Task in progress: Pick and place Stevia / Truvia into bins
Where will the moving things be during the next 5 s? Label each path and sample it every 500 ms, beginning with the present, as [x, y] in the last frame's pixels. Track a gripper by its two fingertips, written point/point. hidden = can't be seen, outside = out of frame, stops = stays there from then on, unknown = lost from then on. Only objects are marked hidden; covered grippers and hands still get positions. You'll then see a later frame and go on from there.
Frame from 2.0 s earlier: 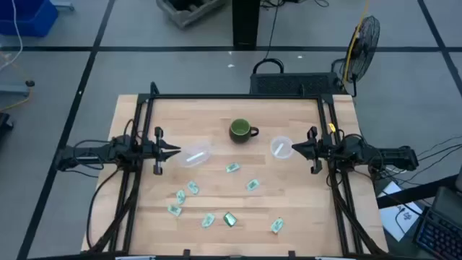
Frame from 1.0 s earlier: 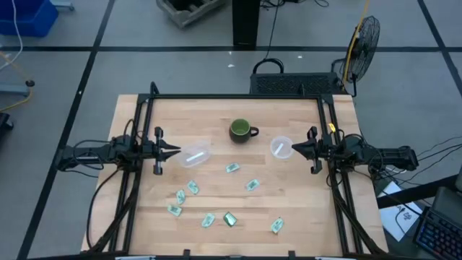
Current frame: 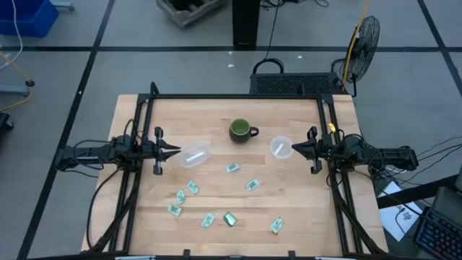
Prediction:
robot's left gripper: [181, 149]/[181, 152] [181, 149]/[181, 152] [181, 149]/[181, 152] [181, 149]/[181, 152] [177, 142]/[177, 145] [169, 130]/[169, 133] [179, 127]/[179, 129] [191, 125]/[193, 133] [191, 119]/[194, 128] stops
robot's right gripper: [292, 147]/[292, 147] [292, 147]/[292, 147] [292, 146]/[292, 146] [296, 144]/[296, 144] [298, 141]/[298, 141] [294, 142]/[295, 134] [280, 155]/[280, 146] [276, 151]/[276, 142] [273, 163]/[271, 154] [260, 184]/[257, 175] [254, 190]/[253, 182]

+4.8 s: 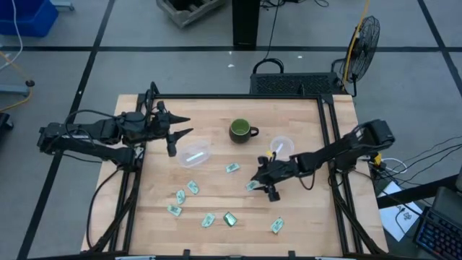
green sweetener packet: [253, 185] [252, 183] [251, 180] [253, 171] hidden [280, 150] [279, 151] [279, 150] hidden hidden hidden
robot's right gripper: [253, 189]/[251, 181] [254, 187]/[252, 179] [252, 182]/[251, 178] [249, 175]/[249, 175] [276, 138]/[277, 138] [283, 143]/[283, 143] [281, 150]/[282, 148] [275, 142]/[277, 138] [258, 161]/[257, 156] [236, 169]/[236, 163] [236, 172]/[235, 167]

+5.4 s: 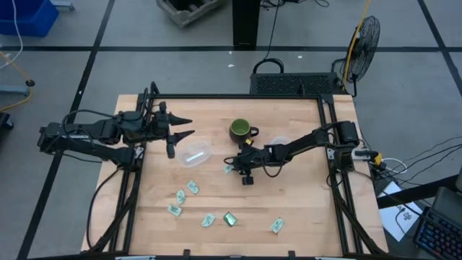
green sweetener packet: [230, 168] [230, 168] [229, 167] [229, 167] [228, 170] [226, 176] [230, 175] [256, 163] [280, 146] [282, 149] [283, 149]
robot's left gripper: [193, 121]/[195, 130] [193, 121]/[195, 130] [193, 121]/[195, 130] [193, 121]/[195, 130] [194, 127]/[195, 136] [198, 160]/[197, 169] [204, 165]/[203, 174] [204, 165]/[203, 173] stops
robot's right gripper: [232, 169]/[231, 164] [228, 172]/[226, 162] [229, 172]/[228, 162] [230, 171]/[229, 162] [229, 169]/[229, 167] [229, 171]/[229, 171] [231, 169]/[231, 169] [261, 157]/[261, 157] [286, 143]/[286, 143] [288, 146]/[288, 146] [286, 148]/[286, 148]

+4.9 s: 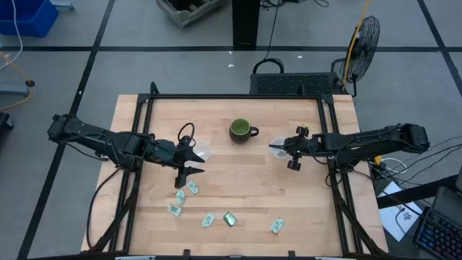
green sweetener packet: [193, 187] [193, 187] [193, 187] [193, 187] hidden hidden hidden hidden hidden [197, 154] [198, 155]
robot's left gripper: [205, 162]/[205, 171] [205, 162]/[205, 171] [200, 164]/[199, 172] [196, 181]/[196, 189] [198, 185]/[198, 193] [197, 185]/[197, 193] [198, 189]/[198, 189] [201, 164]/[201, 166] [197, 146]/[197, 147] [197, 149]/[197, 151] [196, 150]/[197, 154]
robot's right gripper: [286, 148]/[286, 148] [285, 146]/[285, 144] [283, 145]/[284, 140] [267, 157]/[267, 152] [266, 165]/[265, 160] stops

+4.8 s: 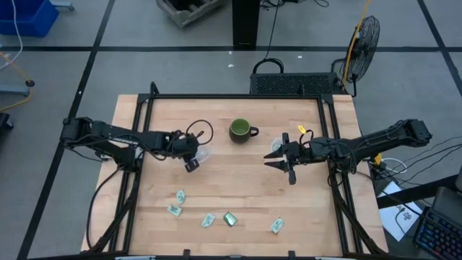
green sweetener packet: [180, 196] [180, 196] hidden hidden hidden hidden hidden hidden [182, 194] [184, 193] [187, 185]
robot's left gripper: [194, 150]/[196, 154] [200, 156]/[201, 160] [185, 188]/[185, 192] [180, 191]/[182, 195] [177, 192]/[181, 196] [177, 190]/[183, 196] [176, 190]/[183, 196] [175, 192]/[183, 197] [176, 194]/[184, 198] [181, 192]/[185, 194] [186, 187]/[186, 187]

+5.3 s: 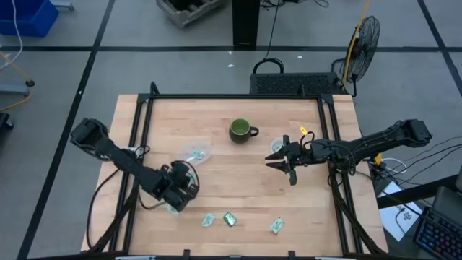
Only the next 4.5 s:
green sweetener packet: [189, 179] [187, 156] [189, 149] hidden hidden hidden hidden [191, 159] stops
robot's left gripper: [190, 177]/[190, 177] [186, 153]/[186, 153] [187, 155]/[187, 155] [188, 157]/[189, 157] [189, 157]/[190, 158] [189, 158]/[190, 159] [194, 168]/[195, 169] [184, 205]/[184, 206] [177, 209]/[177, 215] [173, 207]/[172, 217]

